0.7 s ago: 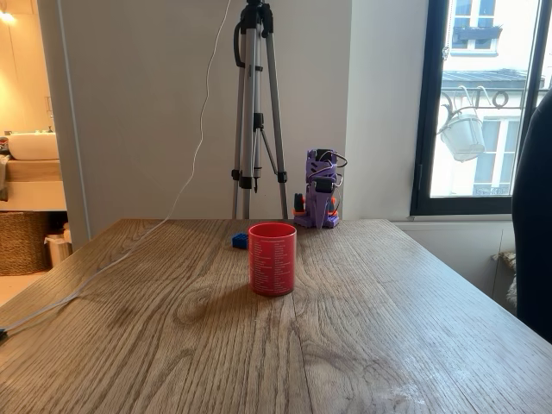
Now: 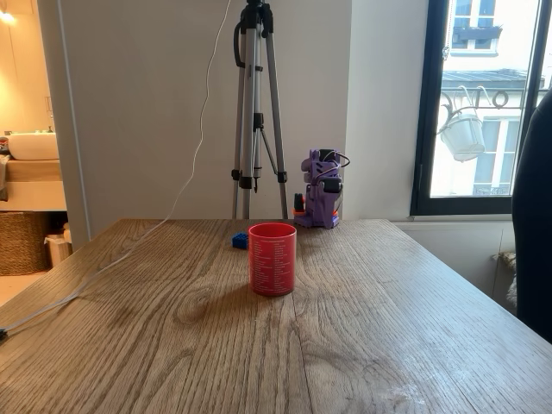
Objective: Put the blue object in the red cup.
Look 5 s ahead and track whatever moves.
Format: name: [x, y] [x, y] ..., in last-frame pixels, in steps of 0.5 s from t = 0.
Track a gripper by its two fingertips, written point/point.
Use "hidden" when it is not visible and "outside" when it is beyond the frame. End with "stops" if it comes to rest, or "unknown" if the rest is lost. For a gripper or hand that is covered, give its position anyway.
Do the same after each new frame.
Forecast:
blue block: [241, 241] [241, 241] [241, 241] [241, 241] [241, 241] [241, 241] [241, 241] [242, 241] [242, 241] [226, 214] [227, 199]
purple robot gripper: [328, 229]/[327, 227] [307, 218]/[307, 217] [289, 217]/[291, 216] [273, 219]/[274, 218] [256, 221]/[258, 219] [250, 228]/[257, 223] [246, 234]/[254, 229] [243, 240]/[250, 235] [241, 246]/[246, 241] [222, 217]/[229, 214] [223, 200]/[229, 198]

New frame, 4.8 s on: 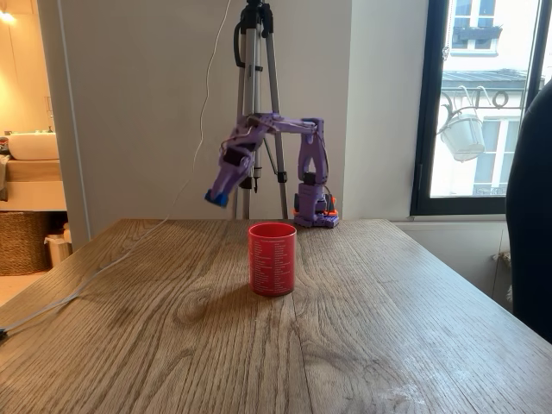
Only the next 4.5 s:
blue block: [216, 198] [242, 201] [268, 203] [280, 206] [272, 211] hidden hidden hidden hidden hidden
purple robot gripper: [211, 200]/[219, 198] [240, 200]/[244, 200] [270, 199]/[269, 202] [284, 201]/[281, 204] [275, 207]/[273, 208] [268, 214]/[270, 209] [286, 200]/[289, 194] [342, 153]/[339, 154] [336, 184]/[334, 184] [330, 216]/[329, 215]

